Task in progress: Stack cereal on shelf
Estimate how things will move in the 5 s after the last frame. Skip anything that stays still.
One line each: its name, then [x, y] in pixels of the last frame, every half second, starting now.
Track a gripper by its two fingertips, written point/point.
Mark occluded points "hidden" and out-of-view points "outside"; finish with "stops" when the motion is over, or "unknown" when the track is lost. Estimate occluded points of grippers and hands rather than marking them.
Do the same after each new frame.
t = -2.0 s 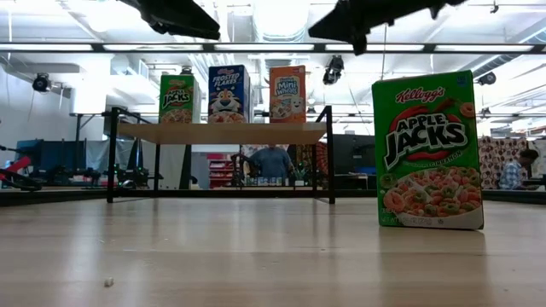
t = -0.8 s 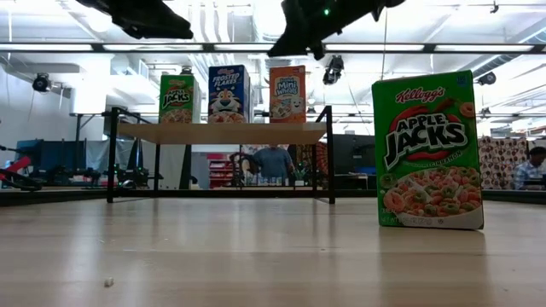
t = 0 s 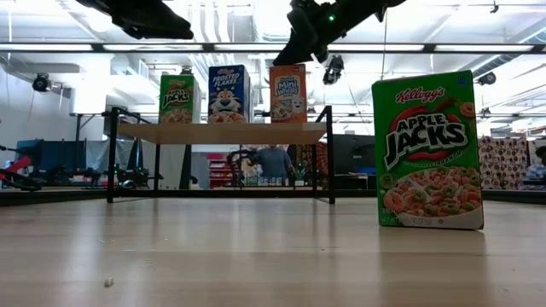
robot's left gripper: [192, 36]/[188, 30] [192, 36]/[188, 30] [192, 35]/[189, 28] [194, 29]/[192, 20] [200, 38]/[200, 26] [243, 29]/[240, 10] [297, 12]/outside [366, 41]/[382, 17] [406, 69]/[421, 58] [405, 111]/[417, 104] [407, 102]/[414, 97]
robot's right gripper: [273, 64]/[273, 64] [276, 57]/[276, 57] [320, 51]/[320, 51] [323, 65]/[323, 65] [327, 65]/[327, 65] [419, 76]/[419, 76] [544, 114]/[544, 114] [533, 92]/[533, 92] [531, 84]/[531, 84] stops

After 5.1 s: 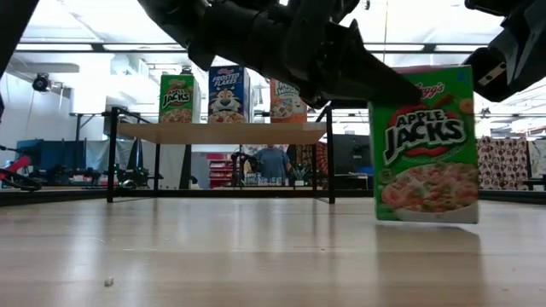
green Apple Jacks cereal box: [424, 145] [280, 64] [189, 54] [165, 68] [166, 76] [169, 82] [173, 87] [171, 92] stops
robot's left gripper: [406, 98]/[412, 93] [291, 33]/[282, 26] [189, 29]/[187, 27] [162, 46]/[164, 46] [165, 52]/[169, 53] [170, 62]/[173, 63] [173, 71]/[177, 72] [170, 72]/[176, 74] [164, 53]/[170, 53] [172, 50]/[181, 43] [162, 60]/[175, 53]
robot's right gripper: [526, 85]/[526, 85] [492, 67]/[492, 67] [435, 34]/[435, 34] [407, 16]/[407, 16] outside outside stops

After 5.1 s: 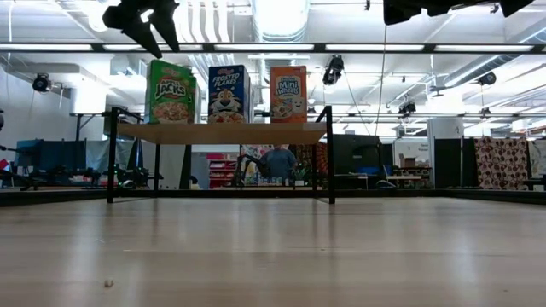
robot's left gripper: [161, 58]/[175, 53] [157, 60]/[171, 56] [155, 56]/[169, 52] [161, 62]/[174, 61] [156, 54]/[171, 52] [158, 67]/[173, 65] [157, 71]/[167, 70] [155, 71]/[160, 71] [160, 70]/[158, 70] [166, 69]/[163, 70] [167, 70]/[164, 71]
robot's right gripper: outside outside [384, 0]/[384, 0] [385, 2]/[385, 2] outside outside outside outside stops

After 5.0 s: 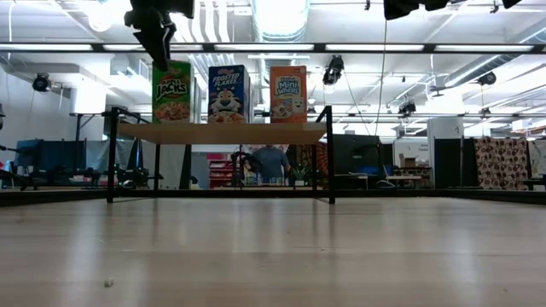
robot's left gripper: [167, 70]/[164, 71] [168, 70]/[164, 71] [167, 64]/[163, 66] [156, 54]/[154, 51] [150, 68]/[150, 68] [157, 67]/[156, 67] [142, 62]/[142, 63] [150, 64]/[150, 65] stops

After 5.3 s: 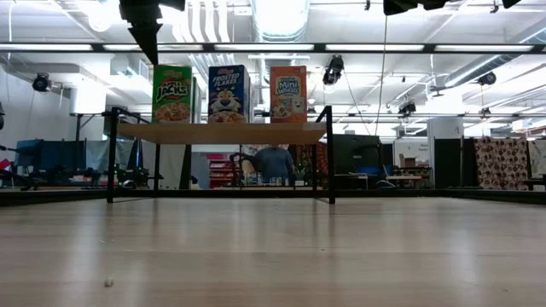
robot's left gripper: [155, 63]/[155, 64] [155, 62]/[155, 63] [154, 63]/[154, 63] [156, 63]/[156, 63] [159, 72]/[159, 73] [159, 71]/[159, 72] [171, 59]/[171, 59] [187, 25]/[186, 24] [157, 38]/[154, 36] [131, 41]/[127, 40] [125, 42]/[121, 40]
robot's right gripper: outside outside outside outside outside outside outside outside [374, 10]/[374, 10] [392, 24]/[392, 24] [432, 31]/[432, 31]

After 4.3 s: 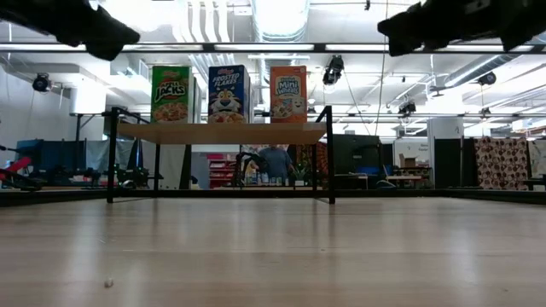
robot's left gripper: [138, 39]/[135, 37] [125, 42]/[121, 40] [122, 43]/[119, 41] [124, 54]/[121, 52] [128, 75]/[125, 73] [129, 81]/[126, 78] stops
robot's right gripper: [378, 26]/[378, 26] [418, 29]/[418, 29] [447, 23]/[447, 23] [449, 33]/[449, 33] [433, 77]/[433, 77] [434, 94]/[434, 94] stops

